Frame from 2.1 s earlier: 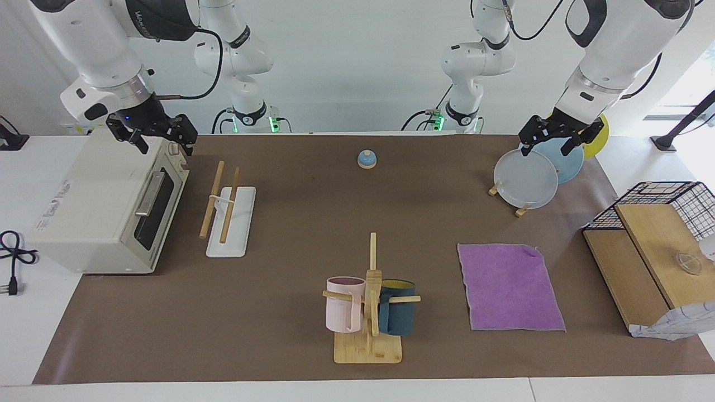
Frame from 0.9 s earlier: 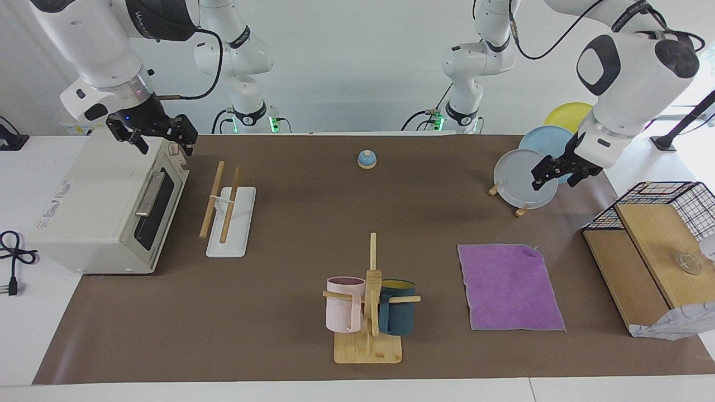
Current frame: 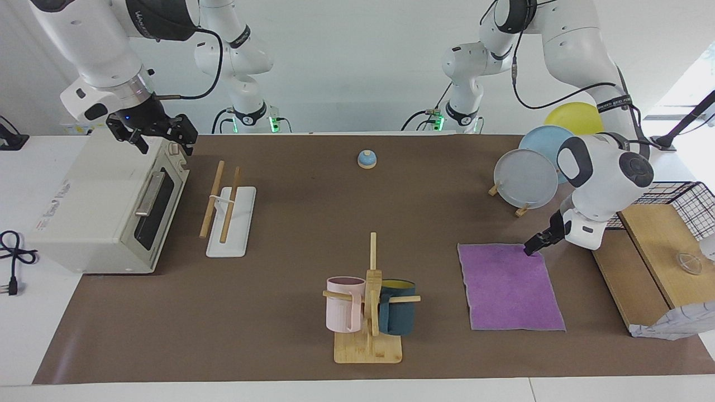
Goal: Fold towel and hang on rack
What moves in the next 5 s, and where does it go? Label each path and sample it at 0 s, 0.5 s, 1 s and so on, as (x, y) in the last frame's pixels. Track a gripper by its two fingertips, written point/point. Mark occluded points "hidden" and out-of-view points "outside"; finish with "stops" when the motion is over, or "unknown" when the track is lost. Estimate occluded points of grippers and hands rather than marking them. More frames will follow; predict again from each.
purple and grey towel: (509, 287) (509, 287) (509, 287) (511, 287) (510, 285) (500, 285) (485, 283) (478, 281) stops
robot's left gripper: (526, 256)/(546, 245) (529, 258)/(542, 248) (533, 253)/(534, 253) (538, 253)/(538, 252) (542, 250)/(543, 250) (507, 250)/(507, 250) (457, 247)/(457, 247) (452, 246)/(475, 246) (472, 253)/(501, 249) (478, 258)/(500, 255) (474, 260)/(492, 258)

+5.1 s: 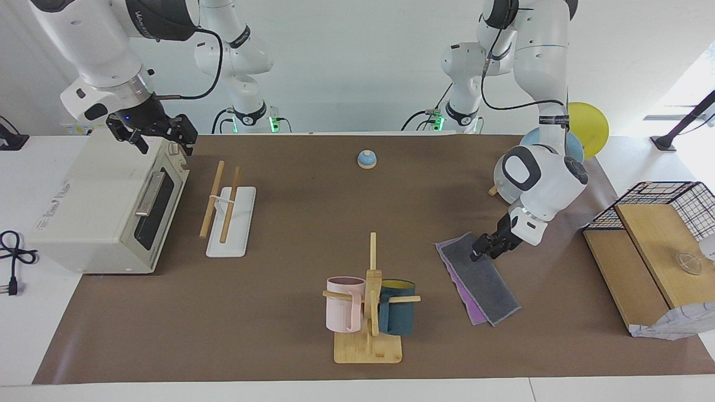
purple and grey towel: (478, 281) (478, 281) (479, 280) (477, 268) (457, 243) (432, 214) (413, 199) (393, 187) (376, 178) stops
robot's left gripper: (474, 261)/(490, 259) (477, 261)/(482, 260) (478, 260)/(478, 260) (474, 251)/(474, 251) (458, 227)/(458, 227) (447, 199)/(447, 199) (423, 189)/(422, 189) (406, 178)/(406, 178) (383, 166)/(382, 165) stops
robot's right gripper: (147, 151)/(188, 152) (147, 151)/(188, 152) (147, 151)/(188, 152) (147, 151)/(188, 152) (147, 151)/(188, 152) (151, 151)/(192, 152) (212, 149)/(237, 152) (282, 154)/(279, 173) (334, 139)/(328, 163) (357, 129)/(351, 153) (366, 142)/(359, 164)

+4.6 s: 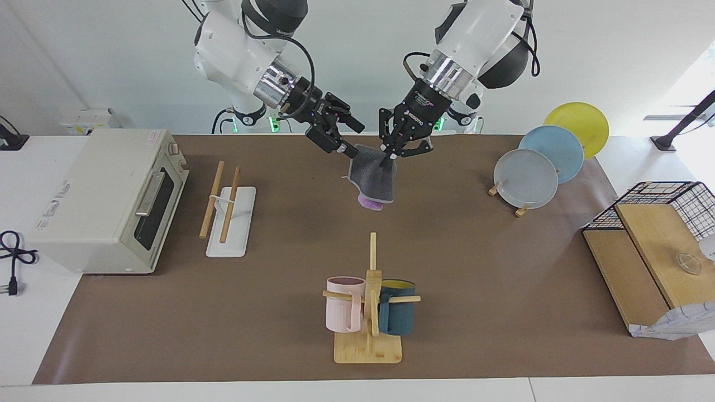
purple and grey towel: (371, 175) (372, 175) (373, 176) (373, 176) (373, 176) (352, 189) (302, 208) (255, 214) (231, 204) (218, 195) (216, 195)
robot's left gripper: (382, 165)/(381, 164) (382, 165)/(381, 165) (382, 165)/(381, 165) (382, 165)/(381, 165) (381, 165)/(378, 163) (395, 172)/(367, 148) (413, 180)/(384, 155) (448, 193)/(426, 168) (476, 200)/(466, 177) (496, 196)/(507, 181) (510, 180)/(540, 171)
robot's right gripper: (362, 131)/(356, 154) (365, 148)/(358, 169) (366, 163)/(361, 176) (369, 169)/(369, 169) (369, 170)/(369, 171) (350, 176)/(351, 176) (293, 193)/(294, 193) (246, 203)/(247, 203) (211, 191)/(212, 191) (190, 183)/(191, 183) (190, 182)/(191, 182)

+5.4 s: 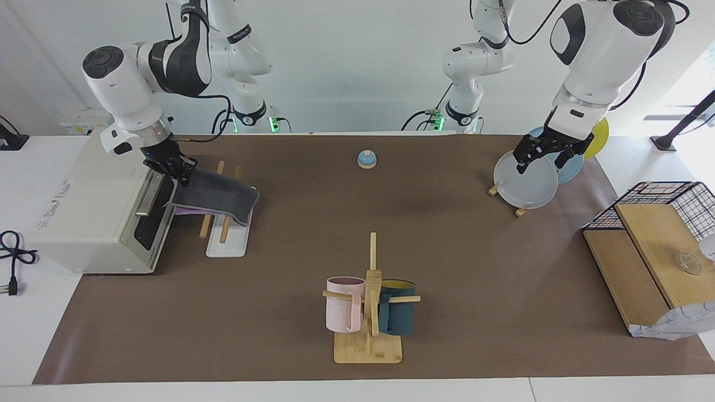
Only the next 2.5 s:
purple and grey towel: (214, 195) (225, 198) stops
robot's right gripper: (185, 184)/(185, 185) (183, 183)/(189, 184) (162, 179)/(194, 180) (160, 167)/(197, 167) (157, 160)/(195, 160) (158, 157)/(198, 156)

